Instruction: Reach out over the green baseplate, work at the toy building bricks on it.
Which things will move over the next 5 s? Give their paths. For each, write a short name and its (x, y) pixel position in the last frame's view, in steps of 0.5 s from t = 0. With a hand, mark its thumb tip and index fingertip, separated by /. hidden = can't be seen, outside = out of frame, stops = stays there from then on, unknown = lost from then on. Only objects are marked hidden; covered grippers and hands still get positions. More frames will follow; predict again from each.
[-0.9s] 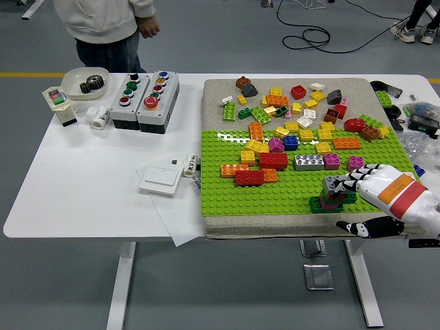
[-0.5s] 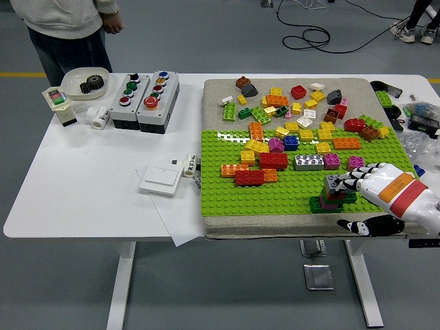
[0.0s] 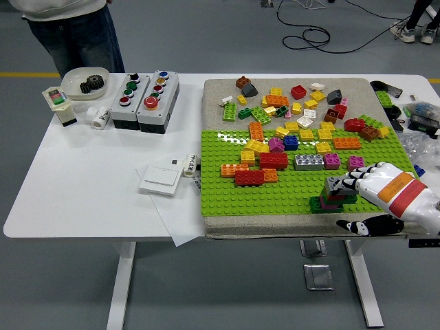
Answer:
white five-fingered robot hand: (338, 223)/(331, 192) (337, 221)/(331, 191) (334, 221)/(327, 190) (331, 223)/(323, 191) (331, 220)/(323, 190) (331, 220)/(323, 192) (332, 221)/(324, 193) (332, 222)/(324, 194) (334, 217)/(326, 190) (334, 211)/(327, 184) (336, 201)/(329, 171)

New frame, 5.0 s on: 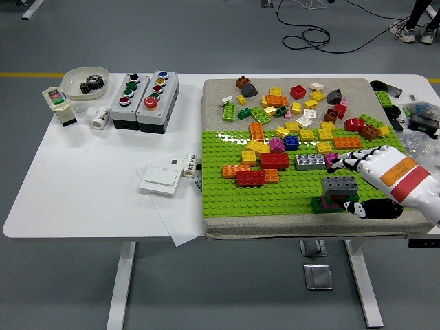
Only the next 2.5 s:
white five-fingered robot hand: (336, 201)/(329, 171) (362, 170)/(359, 141) (387, 149)/(386, 118) (403, 163)/(395, 125) (390, 178)/(384, 143) (379, 179)/(374, 147)

